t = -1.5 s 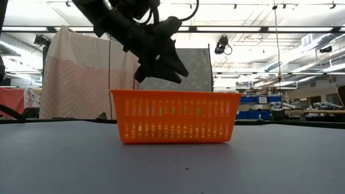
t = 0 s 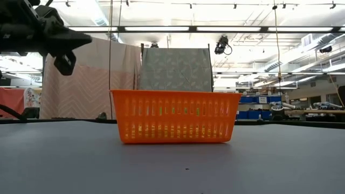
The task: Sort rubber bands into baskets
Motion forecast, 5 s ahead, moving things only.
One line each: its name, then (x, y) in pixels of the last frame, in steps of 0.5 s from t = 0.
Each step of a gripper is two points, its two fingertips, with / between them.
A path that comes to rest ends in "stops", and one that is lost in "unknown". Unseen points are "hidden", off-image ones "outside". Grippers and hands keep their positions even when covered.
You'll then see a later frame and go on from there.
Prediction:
robot's left gripper: (90, 38)/(90, 38) (86, 38)/(85, 37) (86, 38)/(85, 37) (86, 38)/(85, 37) (85, 32)/(84, 30) (86, 46)/(85, 45) (84, 40)/(83, 39) (86, 48)/(86, 48) (87, 39)/(86, 39) stops
robot's right gripper: outside (250, 2)/(250, 2) (262, 35)/(262, 36) (265, 66)/(264, 69) (268, 48)/(266, 52) (282, 5)/(279, 9) stops

